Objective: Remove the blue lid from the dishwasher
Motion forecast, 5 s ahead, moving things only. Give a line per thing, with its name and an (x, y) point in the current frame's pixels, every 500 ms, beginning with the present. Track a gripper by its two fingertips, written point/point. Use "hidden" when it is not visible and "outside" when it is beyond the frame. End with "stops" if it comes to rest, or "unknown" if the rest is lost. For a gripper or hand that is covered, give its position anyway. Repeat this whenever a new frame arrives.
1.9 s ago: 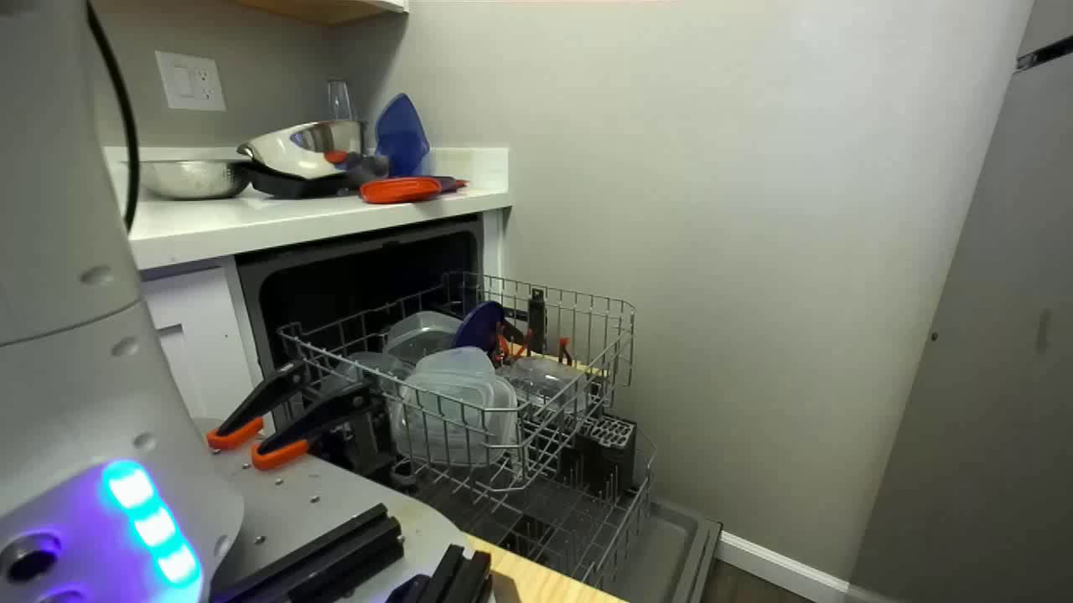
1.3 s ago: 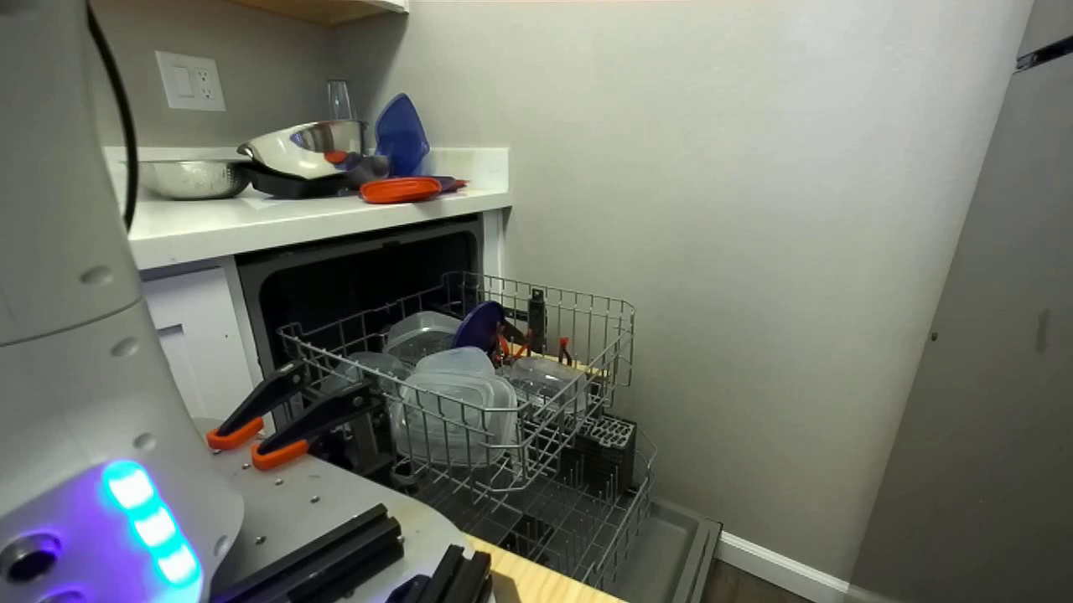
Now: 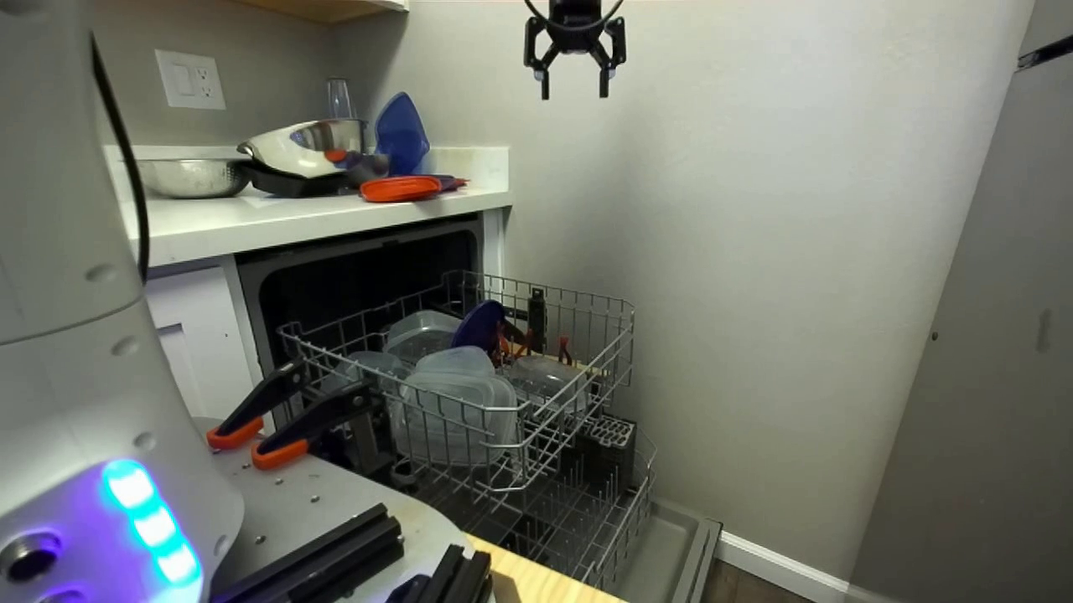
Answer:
gripper: (601, 100)/(547, 102) (576, 136)/(528, 130) (547, 184)/(504, 173) (534, 216)/(493, 204) (531, 212)/(489, 198) (529, 217)/(487, 203) (521, 247)/(483, 232) (491, 282)/(456, 263) (485, 291)/(451, 271) (498, 306)/(465, 288) (502, 308)/(469, 291)

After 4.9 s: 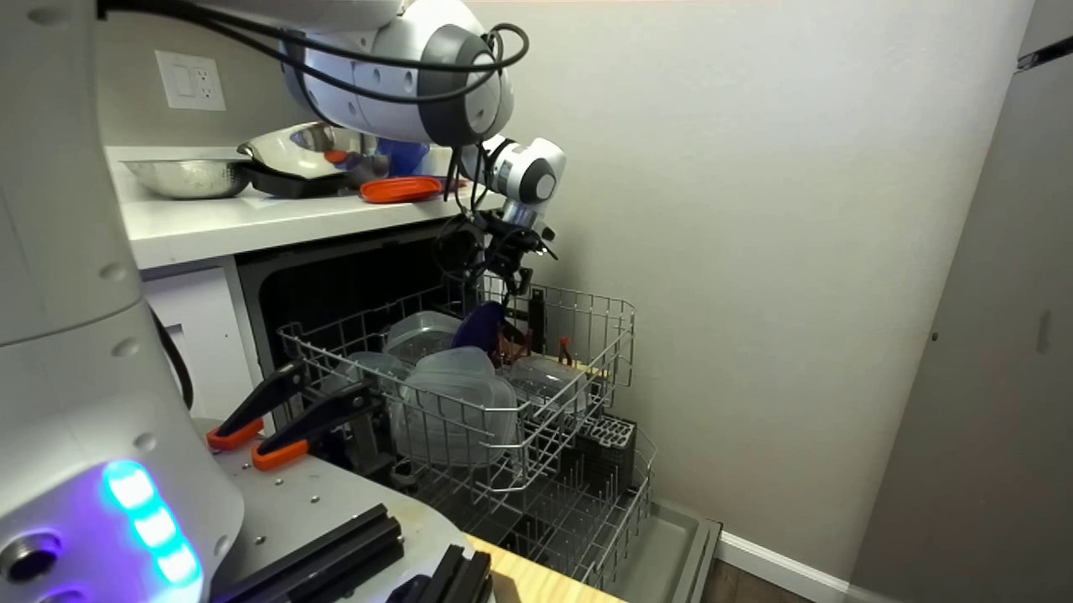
round dark blue lid: (480, 333) (480, 333) (482, 330) (484, 326) (486, 322) (497, 279) (499, 240) (490, 206) (489, 169) (493, 152) (500, 157)
gripper: (502, 308)/(470, 291) (502, 309)/(470, 292) (497, 319)/(470, 304) (487, 317)/(476, 312) (493, 300)/(488, 298) (503, 248)/(499, 247) (509, 215)/(504, 213) (499, 178)/(494, 177) (495, 139)/(491, 137) (513, 114)/(508, 112) (516, 141)/(512, 136)

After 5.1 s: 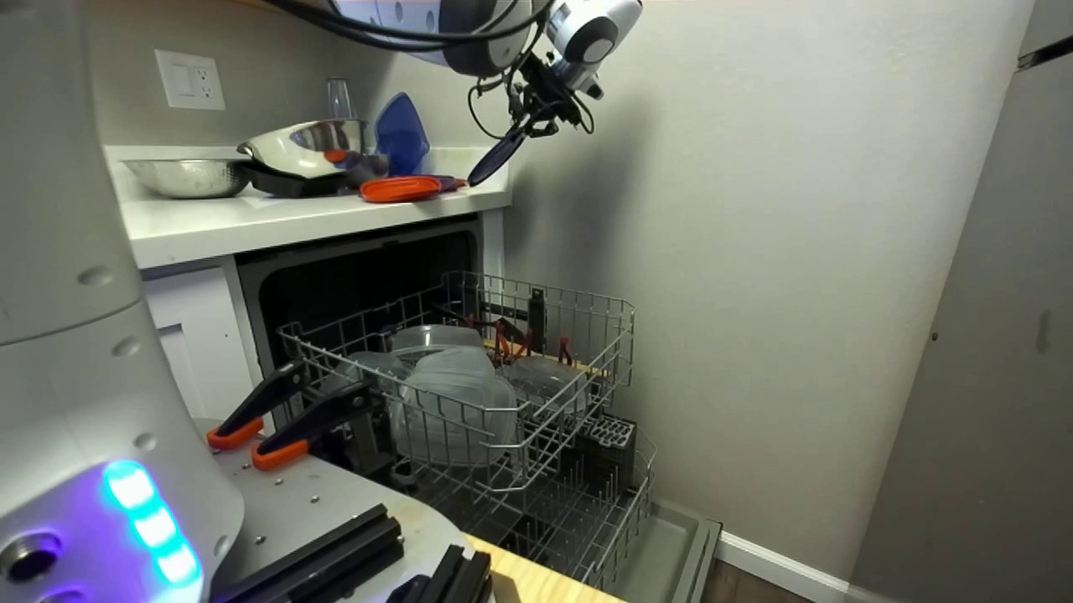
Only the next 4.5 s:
round dark blue lid: (496, 157) (474, 155) (446, 162) (434, 169) (423, 176) (415, 181) stops
orange lid: (401, 189) (397, 190) (381, 193) (371, 194) (362, 194) stops
gripper: (512, 143)/(509, 139) (495, 141)/(492, 137) (469, 152)/(465, 148) (458, 163)/(455, 159) (453, 175)/(450, 171) (444, 181)/(438, 172) (458, 187)/(441, 163) (490, 174)/(466, 145) (510, 180)/(483, 156) (512, 181)/(483, 158)

